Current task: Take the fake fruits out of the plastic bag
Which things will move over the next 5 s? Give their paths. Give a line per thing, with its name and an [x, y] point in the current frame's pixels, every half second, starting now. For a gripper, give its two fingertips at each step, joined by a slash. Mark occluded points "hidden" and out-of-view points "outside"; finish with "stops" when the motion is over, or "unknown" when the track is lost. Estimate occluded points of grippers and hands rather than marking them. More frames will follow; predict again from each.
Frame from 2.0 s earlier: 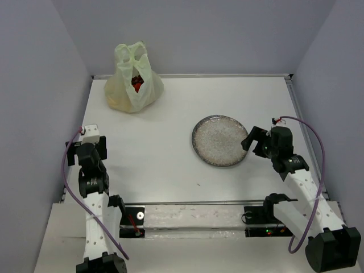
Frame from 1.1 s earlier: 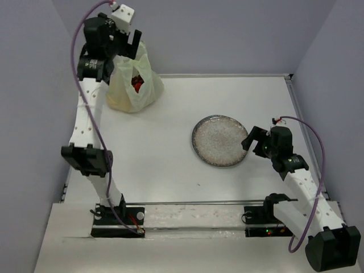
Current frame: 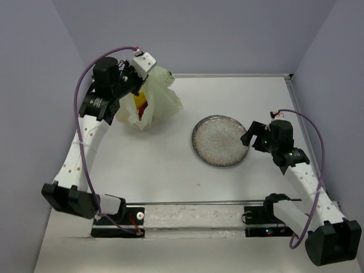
pale green plastic bag: [149, 100] [162, 141] [148, 107] [149, 114] [150, 114] [153, 118] [158, 127] [159, 129] [158, 130] [155, 138] [156, 136]
red fruit cluster with green leaf: [142, 111] [159, 165] [148, 119] [151, 120] [153, 122] [154, 124] [158, 130] [159, 131] [157, 134] stops
dark red grape bunch: hidden hidden [146, 107] [151, 111] [154, 111] [154, 113] [156, 115] [158, 117] [157, 117] hidden hidden
yellow banana bunch: [139, 100] hidden hidden hidden [131, 130] [134, 123] [137, 117] [138, 125] [138, 125] hidden [139, 126]
robot's left gripper: [146, 76]/[146, 76] [154, 98]/[154, 98] [151, 91]/[151, 91] [157, 91]/[158, 92] [137, 90]/[152, 100] [125, 109]/[125, 109] [127, 132]/[127, 132] [127, 145]/[127, 145] [121, 144]/[121, 144] [118, 145]/[120, 147] [123, 146]/[125, 148]
robot's right gripper: [240, 138]/[255, 142] [208, 117]/[221, 114] [196, 118]/[207, 114] [169, 111]/[181, 107] [157, 109]/[169, 105] [182, 113]/[182, 113] [190, 148]/[204, 145] [176, 118]/[187, 109] [154, 143]/[158, 141] [167, 169]/[175, 162] [157, 135]/[174, 127]

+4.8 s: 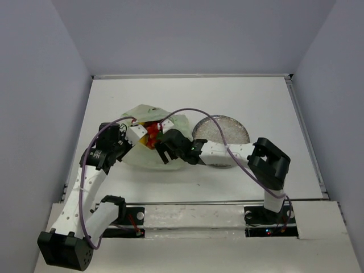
pale green plastic bag: [155, 138] [157, 133] [157, 133] [158, 132] [160, 130] [159, 128] [159, 126] [159, 126] [160, 126] [160, 131] [159, 130]
red fruit cluster with green leaf: [156, 136] [159, 136] [161, 138] [161, 128] [164, 115] [197, 106] [230, 112] [226, 133] stops
dark red grape bunch: hidden [159, 121] [159, 120] hidden [163, 119] stops
yellow banana bunch: [138, 130] [140, 122] [140, 120] [139, 119] [138, 120] [138, 120] [138, 119] [138, 120] [139, 121] [142, 121] hidden
robot's left gripper: [121, 146]/[123, 148] [125, 143]/[126, 145] [126, 141]/[128, 144] [127, 135]/[129, 136] [126, 125]/[126, 125] [123, 123]/[124, 124] [123, 123]/[124, 123] [125, 123]/[125, 123] [129, 124]/[130, 124] [137, 138]/[137, 138] [139, 142]/[140, 142]
robot's right gripper: [163, 154]/[178, 144] [154, 130]/[171, 124] [161, 134]/[168, 132] [155, 125]/[162, 122] [149, 113]/[155, 109] [199, 73]/[208, 70] [232, 103]/[240, 104] [220, 125]/[234, 129] [202, 104]/[221, 99] [154, 128]/[158, 127] [155, 119]/[168, 115]

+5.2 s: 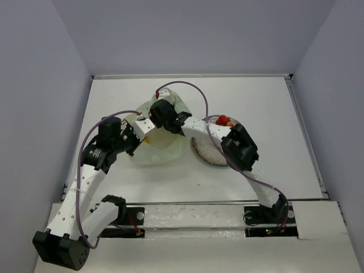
pale green plastic bag: [158, 129] [159, 127] [160, 125] [160, 122] [160, 122] [159, 121] [159, 121] [159, 126] [155, 129] [152, 134] [149, 137]
dark red grape bunch: [164, 120] hidden [162, 121] [154, 113] [176, 99] [215, 118] [209, 137] [205, 145] stops
robot's left gripper: [142, 140]/[142, 140] [144, 138]/[144, 139] [139, 132]/[140, 132] [132, 122]/[132, 123] [129, 123]/[130, 123] [127, 122]/[127, 123] [126, 123]/[126, 123] [130, 142]/[130, 142] [124, 146]/[124, 146] [125, 150]/[125, 151] [124, 150]/[125, 150]
robot's right gripper: [162, 118]/[178, 112] [166, 122]/[177, 116] [168, 119]/[171, 118] [152, 110]/[155, 108] [195, 72]/[200, 72] [221, 116]/[225, 116] [212, 134]/[225, 137] [205, 116]/[224, 116] [143, 131]/[151, 127] [137, 142]/[152, 136] [140, 146]/[147, 142]

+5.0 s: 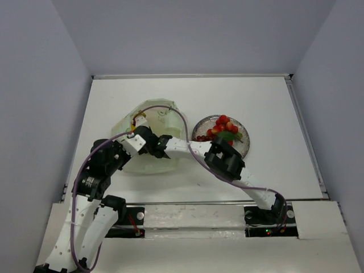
oblong yellow fruit: hidden [138, 121] [163, 114] [229, 149] [230, 154] stops
robot's left gripper: [124, 150]/[125, 150] [124, 148]/[124, 148] [122, 138]/[123, 138] [123, 136]/[123, 136] [122, 135]/[122, 135] [121, 136]/[121, 136] [113, 144]/[114, 144] [123, 148]/[123, 148] [124, 147]/[124, 148] [121, 147]/[121, 147] [119, 146]/[119, 146]
robot's right gripper: [140, 146]/[147, 142] [141, 131]/[149, 127] [165, 123]/[174, 119] [225, 143]/[234, 147] [223, 149]/[239, 160] [193, 123]/[212, 123] [136, 143]/[146, 138] [123, 140]/[138, 135] [125, 139]/[136, 136] [129, 138]/[141, 135] [137, 129]/[149, 126]

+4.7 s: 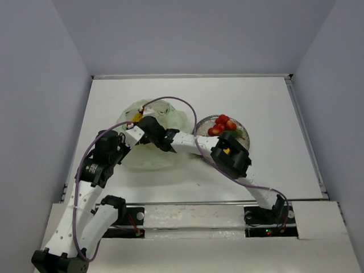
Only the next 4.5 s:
round yellow-orange fruit: hidden hidden [185, 122] [227, 136] [226, 149] [226, 190] [224, 237] [221, 267] hidden hidden
robot's left gripper: [119, 146]/[120, 147] [120, 143]/[120, 143] [120, 138]/[121, 138] [121, 138]/[121, 138] [121, 138]/[122, 138] [122, 138]/[123, 138] [122, 138]/[123, 138] [123, 137]/[123, 137] [122, 135]/[125, 136] [114, 128]/[131, 139]
robot's right gripper: [134, 136]/[145, 133] [143, 132]/[155, 128] [182, 105]/[196, 103] [220, 131]/[233, 134] [218, 134]/[236, 138] [216, 130]/[235, 132] stops

